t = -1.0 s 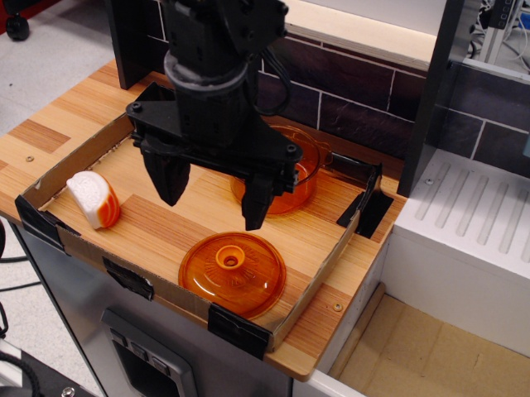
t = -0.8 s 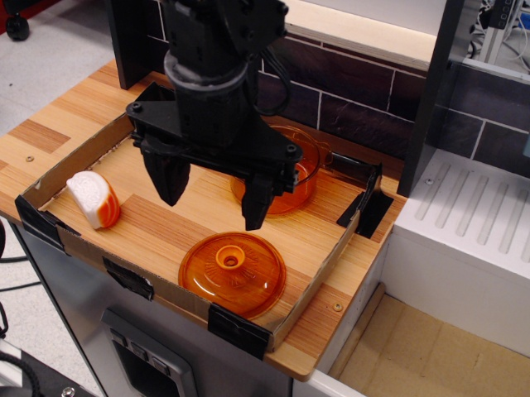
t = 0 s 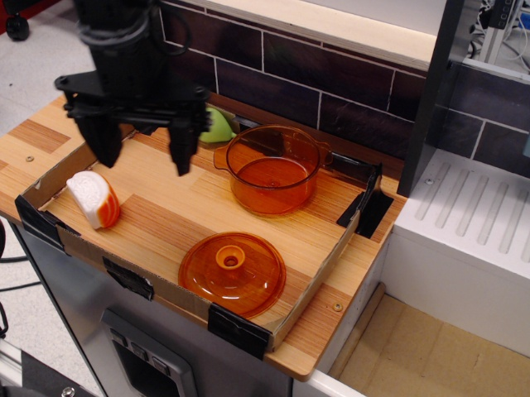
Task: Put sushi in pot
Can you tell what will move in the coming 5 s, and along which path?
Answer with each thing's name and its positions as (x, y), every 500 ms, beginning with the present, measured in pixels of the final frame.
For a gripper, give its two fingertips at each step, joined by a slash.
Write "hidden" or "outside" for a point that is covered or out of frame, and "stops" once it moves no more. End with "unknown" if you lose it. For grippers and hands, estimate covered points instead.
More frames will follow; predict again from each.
white and orange salmon sushi: (94, 199) (94, 199) (94, 199) (95, 199) (102, 199) (171, 158) (255, 148) (270, 155) (272, 172) (261, 175) (254, 177)
black robot gripper: (108, 166)/(183, 175) (78, 200)/(148, 194) (64, 215)/(132, 202) (65, 219)/(129, 206) (82, 221)/(131, 211) (151, 180)/(201, 170) (234, 170)/(285, 162) (250, 168)/(304, 161) (254, 169)/(316, 162) (257, 115)/(328, 107) (259, 84)/(336, 74)

